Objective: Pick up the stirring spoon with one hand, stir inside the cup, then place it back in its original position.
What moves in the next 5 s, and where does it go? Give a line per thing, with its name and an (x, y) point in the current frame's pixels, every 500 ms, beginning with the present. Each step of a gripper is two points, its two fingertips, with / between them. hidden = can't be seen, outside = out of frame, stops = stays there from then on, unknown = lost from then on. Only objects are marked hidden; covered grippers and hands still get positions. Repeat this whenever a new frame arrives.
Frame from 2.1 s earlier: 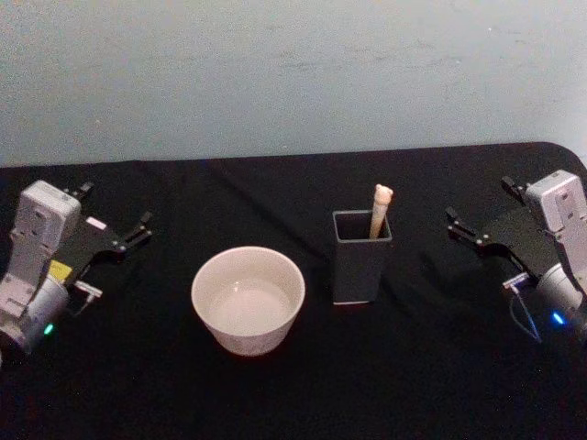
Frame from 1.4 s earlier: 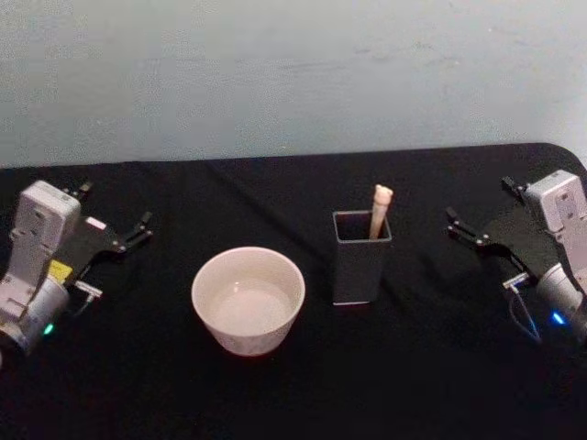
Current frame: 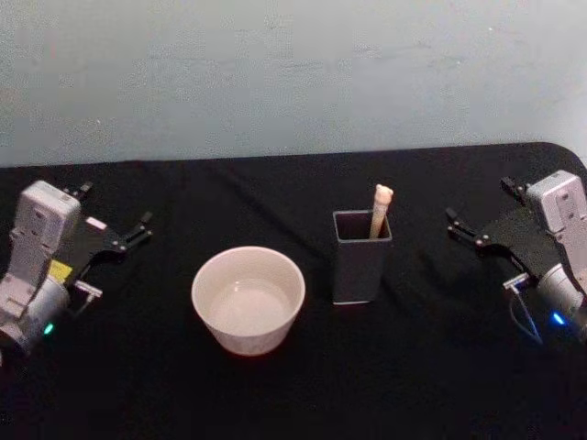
metal spoon with beige handle: (372, 238) (372, 238) (372, 238) (372, 238) (372, 238) (372, 238) (372, 238) (372, 239) (371, 238) (373, 219) (372, 181)
robot's right gripper: (454, 213)/(506, 183) (442, 225)/(492, 193) (417, 235)/(463, 201) (385, 221)/(426, 188) (365, 211)/(404, 180) (352, 214)/(389, 182) (352, 214)/(389, 182) (358, 206)/(381, 187) (368, 201)/(376, 194) (369, 184)/(377, 176) (377, 140)/(387, 131)

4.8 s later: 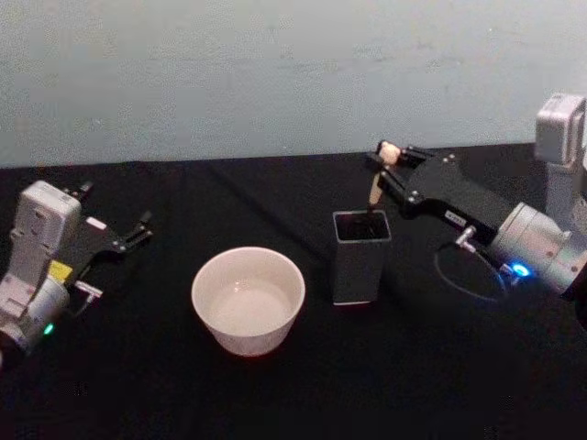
metal spoon with beige handle: (375, 193) (366, 162) (316, 172) (267, 209) (249, 245) (251, 259) (259, 262) (268, 267) (264, 285) (246, 284) (258, 272)
robot's right gripper: (372, 160)/(381, 152) (381, 112)/(391, 103) (310, 130)/(318, 118) (253, 177)/(259, 164) (236, 214)/(241, 202) (234, 236)/(239, 224) (236, 239)/(241, 227) (257, 236)/(262, 224) (254, 260)/(259, 247) (228, 251)/(233, 238) (238, 231)/(244, 219)

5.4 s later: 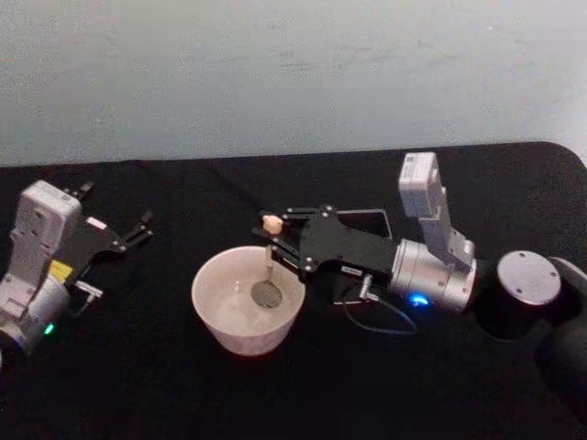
metal spoon with beige handle: (269, 262) (257, 280) (242, 266) (255, 257) (268, 254) (262, 272) (245, 282) (253, 260) (266, 257) (258, 280) (238, 279)
robot's right gripper: (258, 231)/(263, 220) (249, 254)/(254, 241) (230, 236)/(235, 224) (239, 219)/(245, 207) (258, 222)/(264, 210) (257, 250)/(263, 237) (227, 252)/(232, 240) (234, 224)/(239, 212) (257, 224)/(263, 212) (252, 252)/(257, 240) (222, 251)/(228, 238)

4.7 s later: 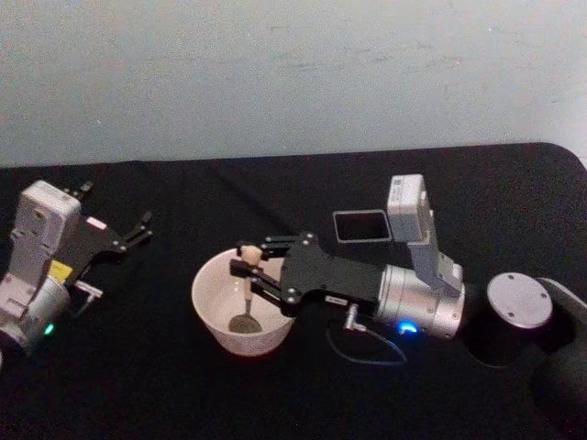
metal spoon with beige handle: (248, 292) (238, 272) (252, 253) (262, 232) (284, 199) (331, 171) (368, 170) (377, 188) (364, 220) (358, 238) (357, 244)
robot's right gripper: (237, 262)/(242, 250) (223, 238)/(229, 226) (241, 225)/(247, 214) (251, 209)/(257, 198) (274, 166)/(281, 153) (327, 131)/(335, 118) (367, 136)/(375, 123) (376, 151)/(384, 139) (359, 186)/(366, 176) (352, 208)/(359, 198) (351, 215)/(358, 206)

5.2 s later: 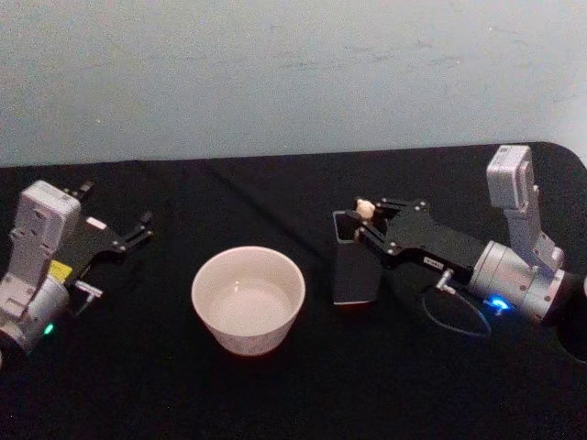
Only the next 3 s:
metal spoon with beige handle: (357, 246) (363, 243) (366, 241) stops
robot's right gripper: (351, 214)/(358, 205) (343, 221)/(363, 195) (337, 229)/(370, 188) (374, 148)/(417, 111) (418, 163)/(468, 143) (403, 200)/(450, 180) (403, 199)/(450, 179)

